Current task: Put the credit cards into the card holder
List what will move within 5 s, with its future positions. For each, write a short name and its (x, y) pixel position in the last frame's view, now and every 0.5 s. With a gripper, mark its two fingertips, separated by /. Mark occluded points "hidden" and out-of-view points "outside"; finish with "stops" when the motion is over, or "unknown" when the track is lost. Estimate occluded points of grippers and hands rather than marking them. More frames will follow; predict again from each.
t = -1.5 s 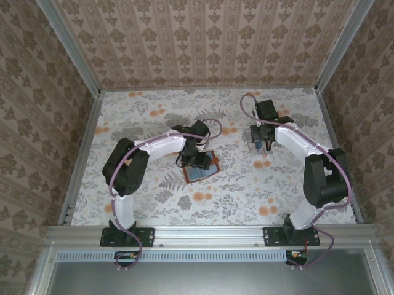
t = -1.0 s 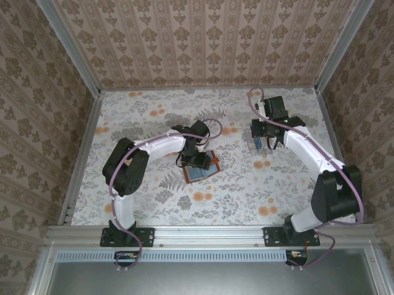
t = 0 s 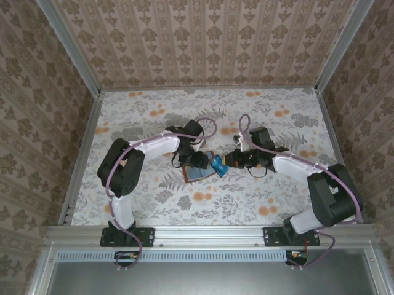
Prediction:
blue credit card: (219, 166) (212, 162) (206, 159) (202, 157) (205, 163) (204, 165) (203, 164) (201, 163) (198, 163) (196, 165) (193, 167)
robot's left gripper: (193, 166)/(203, 168) (181, 168)/(192, 168) (172, 174)/(183, 174) (172, 173)/(182, 173) (172, 173)/(176, 173) stops
robot's right gripper: (223, 162)/(223, 162) (220, 161)/(220, 161) (211, 160)/(211, 160) (205, 153)/(205, 153) (209, 160)/(209, 160) (208, 161)/(209, 161) (206, 161)/(206, 161) (205, 160)/(205, 160) (203, 159)/(203, 159) (202, 163)/(202, 164) (198, 163)/(199, 163)

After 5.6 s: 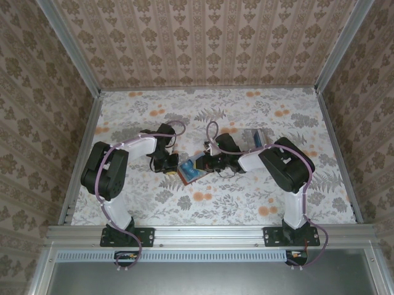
robot's right gripper: (194, 167)/(195, 168) (192, 169)/(197, 169) (194, 172)/(197, 172) (194, 167)/(201, 167) (201, 165)/(209, 163) (202, 166)/(211, 164) (205, 169)/(213, 167) (204, 170)/(213, 168) (201, 171)/(205, 170) (196, 173)/(202, 171) (191, 176)/(196, 175)

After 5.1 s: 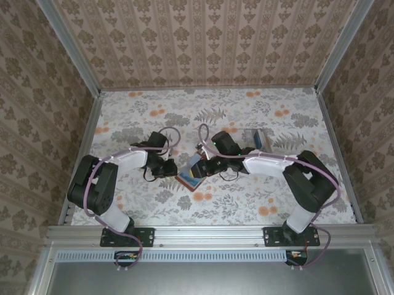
brown card holder with clear sleeves: (195, 171) (197, 170) (198, 170) (200, 168) (201, 167) (202, 166) (204, 165) (207, 165) stops
blue credit card: (190, 177) (194, 177) (196, 178) (196, 175) (196, 172) (196, 170) (197, 169) (200, 164) stops
blue credit card: (257, 139) (257, 139) (257, 139) (257, 139) (257, 139) (258, 139) (260, 140) (263, 140) (266, 140) (268, 138) (260, 141)
clear plastic card stand: (257, 141) (257, 141) (257, 141) (257, 141) (257, 141) (257, 141) (260, 141) (264, 141) (268, 140) (270, 140) (271, 140)
robot's left gripper: (173, 175)/(175, 175) (170, 179)/(177, 178) (190, 189)/(193, 189) (189, 187)/(189, 187) (180, 178)/(181, 178) (181, 175)/(181, 175) (182, 173)/(182, 173) (190, 158)/(190, 158) (185, 152)/(185, 152) (179, 162)/(179, 162) (179, 164)/(183, 164)
robot's right gripper: (191, 174)/(196, 172) (229, 133)/(238, 133) (258, 135)/(270, 135) (256, 138)/(269, 138) (258, 140)/(271, 140) (259, 139)/(272, 139) (262, 138)/(275, 137) (263, 139)/(275, 138) (267, 134)/(276, 133) (270, 133)/(271, 133) (269, 130)/(269, 130)

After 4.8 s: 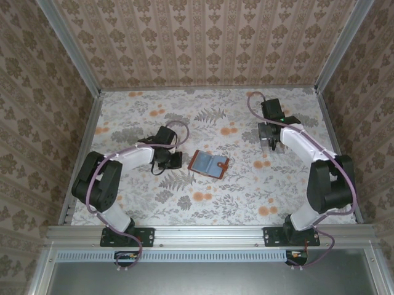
blue credit card: (269, 137) (242, 150) (229, 156) (224, 160) (219, 163) (219, 162) (216, 161) (213, 158) (211, 157) stops
robot's left gripper: (179, 165)/(179, 165) (184, 162)/(191, 162) (189, 165)/(196, 164) (193, 167)/(197, 166) (194, 168)/(196, 167) stops
robot's right gripper: (270, 131)/(270, 131) (247, 141)/(247, 141) (222, 161)/(222, 161) (221, 164)/(221, 164) (222, 162)/(222, 162) (221, 161)/(222, 161) (219, 161)/(220, 161) (218, 158)/(218, 158) (213, 156)/(214, 157) (210, 157)/(214, 158) (216, 159)/(218, 159)

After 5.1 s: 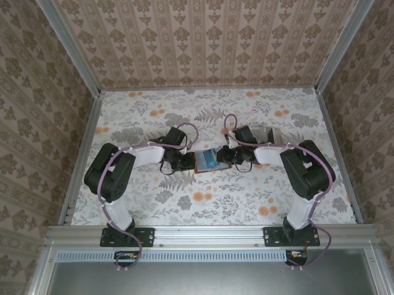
robot's right gripper: (216, 159)/(217, 159) (213, 159)/(213, 159) (208, 162)/(209, 162) (210, 163)/(213, 164) (208, 164)/(211, 164) (215, 161)/(222, 162) (219, 167)/(227, 167) (221, 166)/(230, 167) (221, 165)/(229, 165) (219, 166)/(227, 166) (212, 166)/(216, 166)

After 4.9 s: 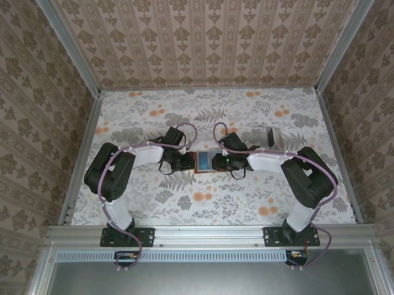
brown card holder with clear sleeves: (212, 162) (212, 162) (212, 162) (212, 161) (211, 161) (207, 161) (203, 161) stops
blue credit card: (204, 161) (204, 161) (204, 161) (204, 161) (203, 161) (199, 161) (195, 161) stops
robot's left gripper: (194, 168)/(194, 168) (194, 168)/(194, 168) (194, 168)/(194, 168) (194, 168)/(194, 168) (192, 168)/(192, 168) (182, 169)/(183, 168) (178, 167)/(181, 166) stops
robot's right gripper: (214, 165)/(218, 166) (203, 162)/(206, 162) (213, 154)/(222, 154) (217, 165)/(227, 167) (200, 159)/(208, 160) (206, 153)/(214, 154) (207, 156)/(216, 157) (204, 160)/(213, 160) stops

